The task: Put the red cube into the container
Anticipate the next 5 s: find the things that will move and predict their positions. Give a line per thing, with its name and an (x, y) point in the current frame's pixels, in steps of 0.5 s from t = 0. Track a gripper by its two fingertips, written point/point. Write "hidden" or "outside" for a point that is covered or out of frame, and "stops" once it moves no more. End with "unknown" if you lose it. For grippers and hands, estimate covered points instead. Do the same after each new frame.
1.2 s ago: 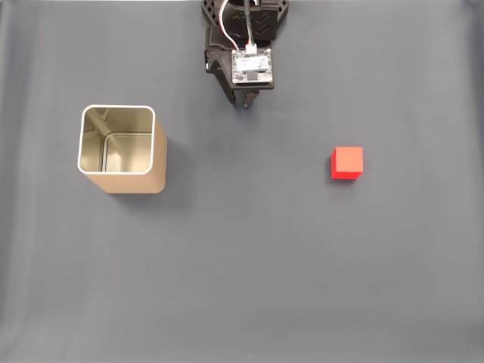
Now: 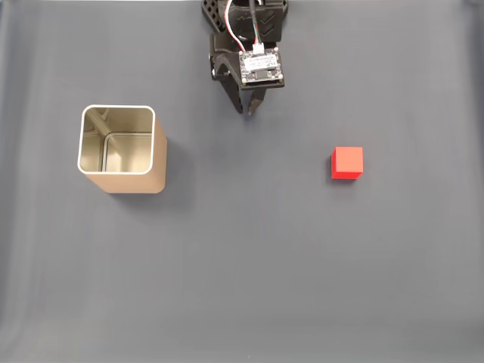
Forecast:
red cube: (347, 163) (347, 163) (347, 163) (347, 163) (347, 163) (347, 163) (347, 163) (347, 163) (346, 163) (320, 170) (254, 176)
gripper: (242, 110)/(242, 110) (244, 127)/(244, 127) (279, 115)/(280, 115) (312, 118)/(347, 114) (321, 142)/(379, 139) (328, 162)/(385, 162) (329, 163)/(384, 163) (331, 161)/(385, 161) (327, 158)/(351, 157) (314, 159)/(331, 159) (238, 173)/(258, 174)

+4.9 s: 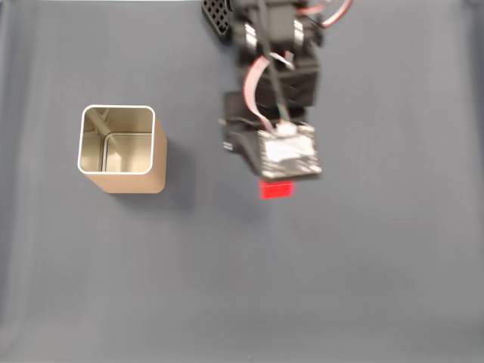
red cube: (276, 180) (186, 157) (119, 135) (110, 133) (119, 141) (134, 154) stops
gripper: (260, 174)/(279, 174) (153, 144)/(173, 150) (103, 125)/(121, 135) (97, 126)/(115, 136) (101, 125)/(131, 144) (105, 117)/(168, 156) (104, 119)/(167, 160) (154, 160)/(155, 160) (246, 149)/(246, 149) (244, 122)/(244, 122) (243, 95)/(243, 95)

